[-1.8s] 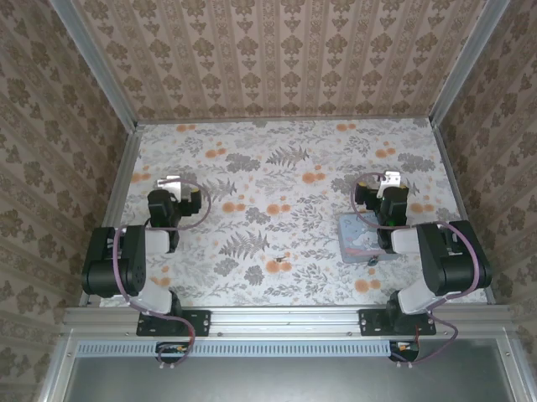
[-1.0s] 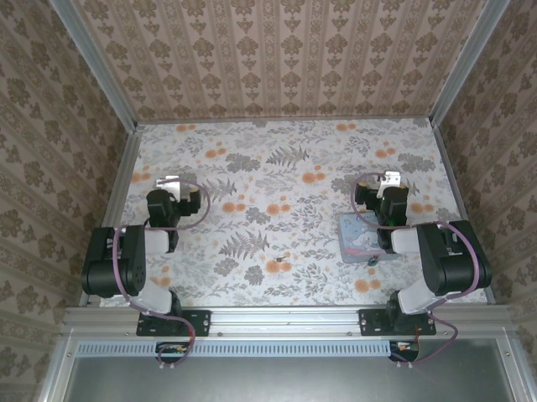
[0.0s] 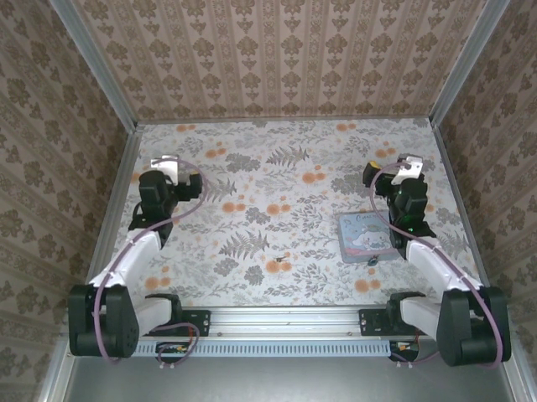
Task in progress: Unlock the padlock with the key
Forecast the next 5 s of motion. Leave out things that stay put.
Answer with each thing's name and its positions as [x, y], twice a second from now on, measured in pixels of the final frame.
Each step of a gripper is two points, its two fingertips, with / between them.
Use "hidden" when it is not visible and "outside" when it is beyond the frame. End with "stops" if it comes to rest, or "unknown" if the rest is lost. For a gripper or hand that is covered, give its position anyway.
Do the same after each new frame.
light blue cartoon tin box: [369, 237] [369, 237] [356, 235] [342, 232] [324, 224] [308, 214] [300, 209] stops
small teal padlock: [373, 261] [373, 261] [355, 259] [338, 256] [320, 247] [306, 237] [300, 233] [300, 233] hidden hidden hidden
robot's left gripper: [163, 172]/[194, 173] [191, 182]/[222, 181] [220, 202]/[249, 204] [247, 219]/[273, 223] [269, 228]/[294, 231] [265, 216]/[289, 215] [254, 208]/[278, 204] [233, 204]/[256, 197] [221, 207]/[244, 198] [215, 212]/[238, 202] [214, 215]/[236, 204]
robot's right gripper: [373, 163]/[404, 168] [363, 185]/[388, 194] [388, 214]/[414, 232] [365, 228]/[379, 241] [342, 220]/[353, 231] [320, 207]/[331, 216] [319, 203]/[333, 214] [304, 233]/[322, 236] [279, 257]/[299, 254] [274, 263]/[294, 260] [270, 261]/[289, 258]

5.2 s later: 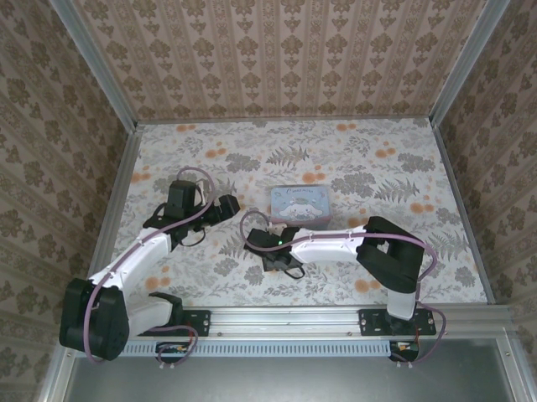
robot's right gripper: [272, 261]/[289, 258] [274, 260]/[285, 258] [275, 256]/[285, 255] [266, 251]/[279, 248] [276, 255]/[291, 254] [274, 259]/[288, 258] [274, 259]/[283, 258] [273, 259]/[279, 257] [271, 259]/[281, 256] [273, 259]/[276, 258] [280, 259]/[281, 259]

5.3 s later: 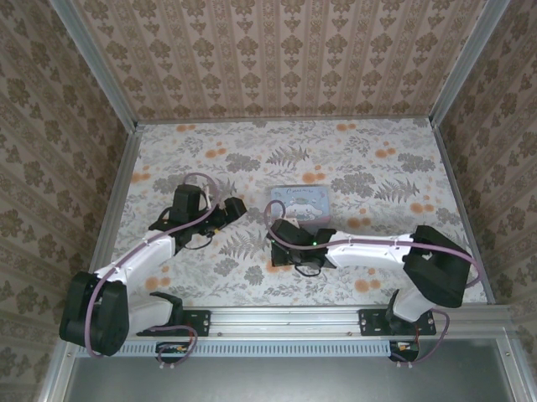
robot's left gripper: [226, 222]/[245, 209] [239, 217]/[254, 201] [267, 207]/[272, 188] [274, 195]/[273, 177] [282, 198]/[280, 180] [280, 194]/[277, 180] [280, 194]/[277, 181] [281, 197]/[278, 182] [279, 193]/[277, 184] [278, 192]/[277, 187] [278, 191]/[278, 189]
robot's right gripper: [277, 252]/[278, 252] [282, 218]/[282, 218] [287, 191]/[288, 192] [285, 187]/[285, 187] [279, 190]/[279, 190] [284, 191]/[284, 192] [286, 191]/[287, 192] [281, 190]/[281, 190] [284, 193]/[284, 194] stops

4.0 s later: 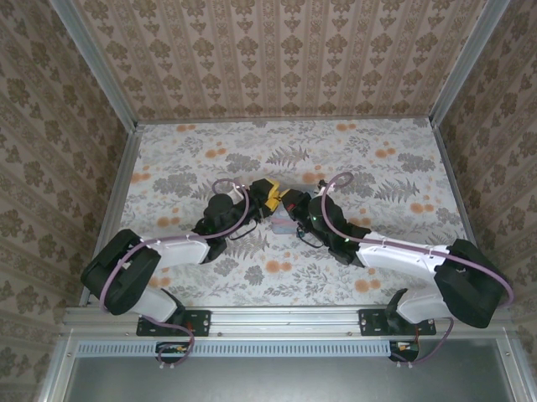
small silver keys: [278, 199] [279, 199] [280, 200] [281, 200] [285, 199] [286, 193] [286, 187] [287, 184] [285, 184] stops
robot's left gripper: [279, 193]/[277, 184] [278, 192]/[277, 187] [278, 191]/[278, 189] [277, 190]/[277, 190] [285, 193]/[285, 193] [288, 182]/[288, 182] [283, 173]/[283, 173] [286, 173]/[286, 173] [283, 172]/[283, 172] [279, 174]/[279, 174] [280, 175]/[280, 175]
robot's right gripper: [284, 193]/[284, 194] [285, 193]/[285, 194] [285, 193]/[285, 193] [290, 193]/[297, 204] [315, 197]/[337, 210] [318, 192]/[337, 202] [307, 184]/[312, 189] [305, 181]/[307, 185] [301, 181]/[302, 186] [285, 183]/[287, 187] [284, 181]/[286, 185]

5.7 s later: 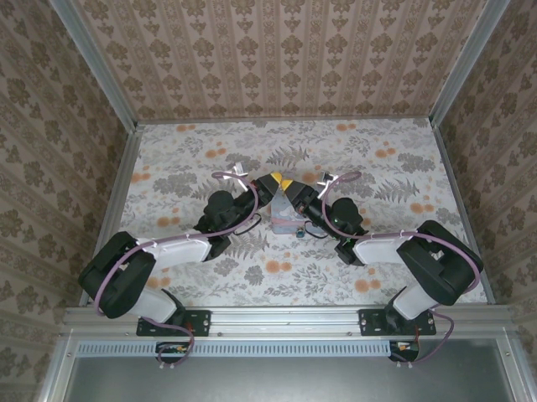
small silver keys: [282, 186] [281, 185] [280, 184] [280, 184] [280, 186] [283, 195] [286, 196] [287, 197] [288, 197] [289, 196] [292, 195]
robot's left gripper: [279, 175]/[279, 175] [278, 175]/[278, 175] [278, 174]/[278, 174] [278, 175]/[278, 175] [277, 177]/[278, 176] [268, 177]/[273, 172] [277, 196]/[283, 189] [280, 193]/[283, 184] [282, 190]/[283, 187] [285, 185]/[285, 185] [290, 184]/[290, 184]
robot's right gripper: [283, 182]/[284, 185] [281, 183]/[283, 186] [280, 185]/[281, 187] [281, 185]/[281, 186] [281, 186]/[282, 186] [285, 191]/[285, 192] [286, 190]/[286, 190] [289, 191]/[289, 192] [289, 192]/[289, 192] [291, 192]/[291, 193] [310, 186]/[312, 191]

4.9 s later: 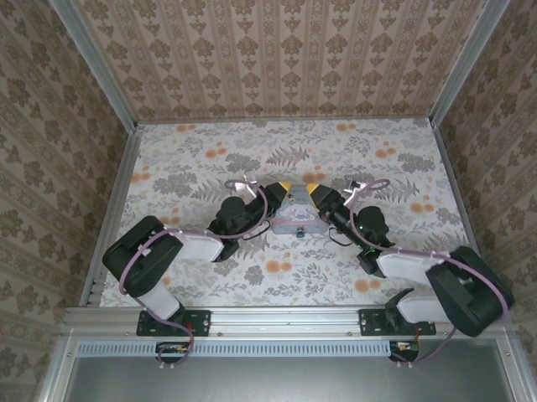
robot's left gripper: [288, 185]/[288, 185] [297, 183]/[297, 183] stops
robot's right gripper: [308, 186]/[309, 193] [306, 192]/[309, 195] [302, 194]/[304, 196] [300, 193]/[302, 194] [297, 194]/[299, 196] [297, 195]/[299, 196] [298, 194]/[299, 194] [298, 194]/[299, 194] [300, 190]/[303, 193] [303, 189]/[304, 191] [300, 192]/[301, 193]

